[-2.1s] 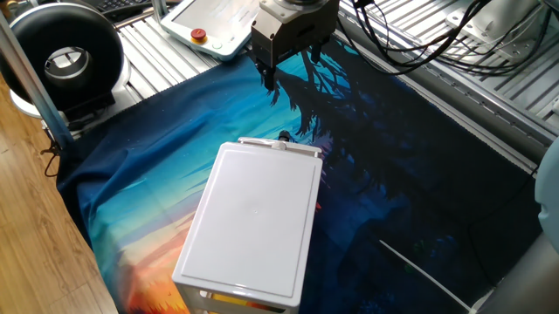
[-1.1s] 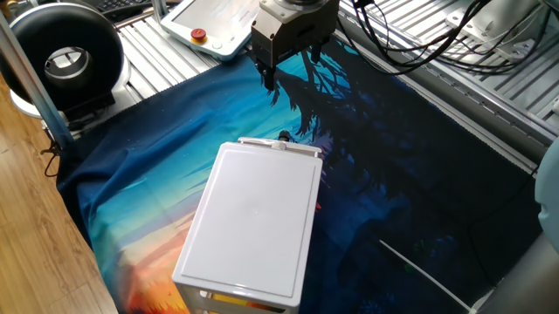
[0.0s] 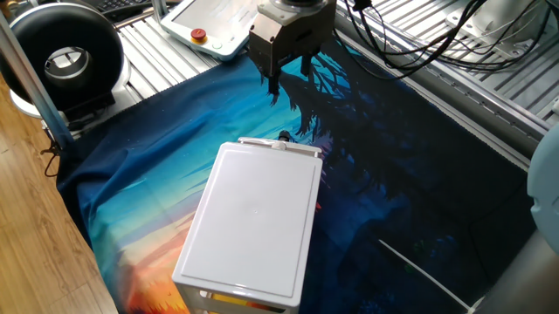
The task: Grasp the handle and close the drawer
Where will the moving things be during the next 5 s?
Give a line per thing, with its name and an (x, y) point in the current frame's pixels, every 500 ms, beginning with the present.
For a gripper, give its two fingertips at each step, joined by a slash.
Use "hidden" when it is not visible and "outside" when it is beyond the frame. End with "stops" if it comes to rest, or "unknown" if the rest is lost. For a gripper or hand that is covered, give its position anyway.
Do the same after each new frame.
gripper: (289, 83)/(291, 81) (289, 80)/(291, 78) (287, 78)/(288, 76) (285, 75)/(285, 73) (280, 76)/(278, 74) (273, 80)/(270, 78) (271, 76)/(267, 74) (270, 77)/(267, 75) (264, 91)/(261, 90) (271, 95)/(268, 93) (283, 100)/(279, 99)

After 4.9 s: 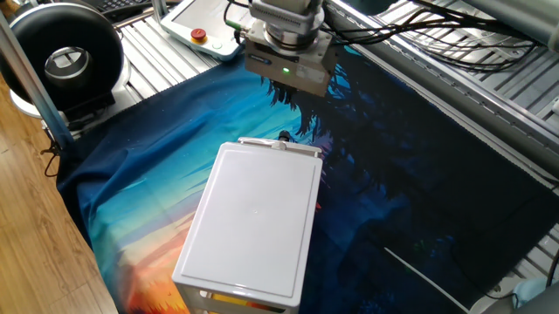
gripper: (282, 100)/(278, 99) (287, 102)/(283, 101) (283, 106)/(280, 105) (279, 108)/(276, 107) (280, 106)/(276, 104) (283, 108)/(280, 106) (291, 114)/(287, 112) (297, 114)/(293, 113) (302, 111)/(298, 110) (299, 117)/(278, 111) (296, 119)/(264, 111)

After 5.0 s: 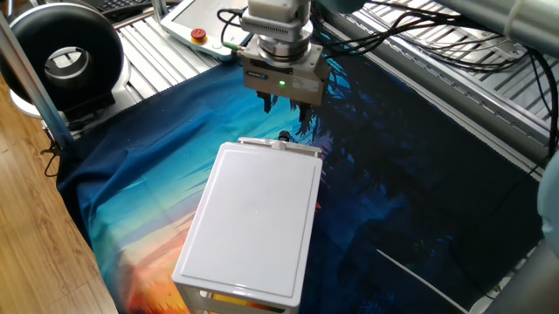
gripper: (297, 119)/(265, 111) (293, 122)/(261, 114) (292, 127)/(261, 120) (296, 135)/(265, 127) (300, 141)/(269, 134) (296, 144)/(275, 139) (285, 143)/(282, 142) (284, 143)/(281, 142) (284, 146)/(281, 145) (284, 150)/(281, 149) (284, 152)/(280, 151)

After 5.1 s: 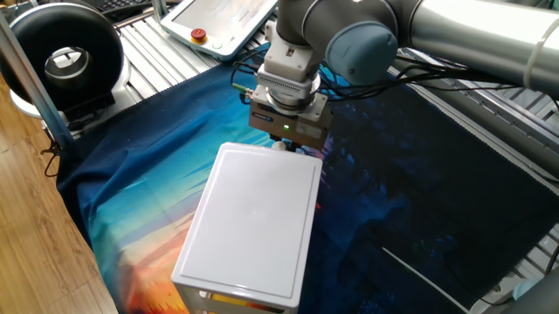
white plastic drawer cabinet: (251, 223) (251, 223) (250, 224) (249, 225) (248, 225) (248, 226) (246, 228) (245, 228) (241, 230) (238, 231) (235, 233)
white drawer with black knob: (258, 216) (257, 218) (256, 221) (255, 222) (255, 223) (254, 225) (253, 226) (252, 226) (249, 228) (246, 229) (243, 230)
gripper: (283, 153)/(280, 152) (283, 156)/(279, 155) (281, 161)/(278, 159) (281, 164)/(278, 163) (280, 167)/(277, 166) (280, 169)/(276, 168) (280, 171)/(277, 170) (281, 171)/(278, 169) (272, 174)/(269, 172) stops

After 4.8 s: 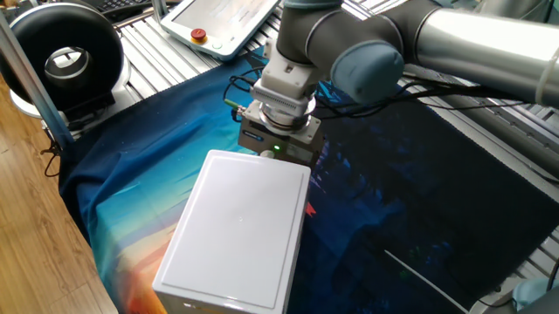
white plastic drawer cabinet: (237, 232) (233, 235) (230, 237) (230, 237) (230, 237) (230, 237) (230, 237) (230, 238) (230, 239) (229, 240) (227, 242)
white drawer with black knob: (245, 229) (241, 232) (238, 234) (238, 233) (238, 232) (238, 233) (238, 234) stops
gripper: (272, 177)/(269, 176) (269, 177)/(266, 176) (265, 181)/(262, 180) (269, 175)/(266, 174) (281, 180)/(250, 168) (279, 182)/(248, 169) (276, 181)/(256, 172) (267, 178)/(264, 177) (268, 181)/(265, 180) stops

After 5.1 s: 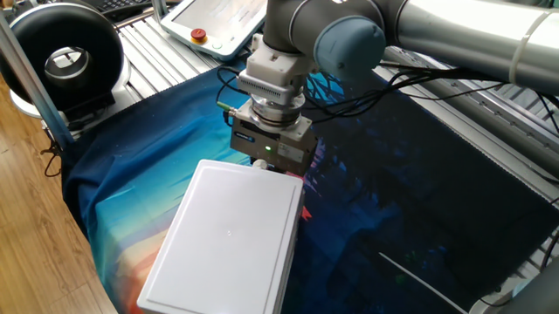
gripper: (265, 184)/(261, 183) (268, 182)/(265, 181) (261, 186)/(257, 186) (262, 185)/(258, 184) (262, 184)/(258, 183) (259, 183)/(255, 183) (257, 179)/(254, 178) (255, 180)/(251, 179) (260, 172)/(256, 171) (256, 158)/(252, 157) (260, 171)/(250, 167)

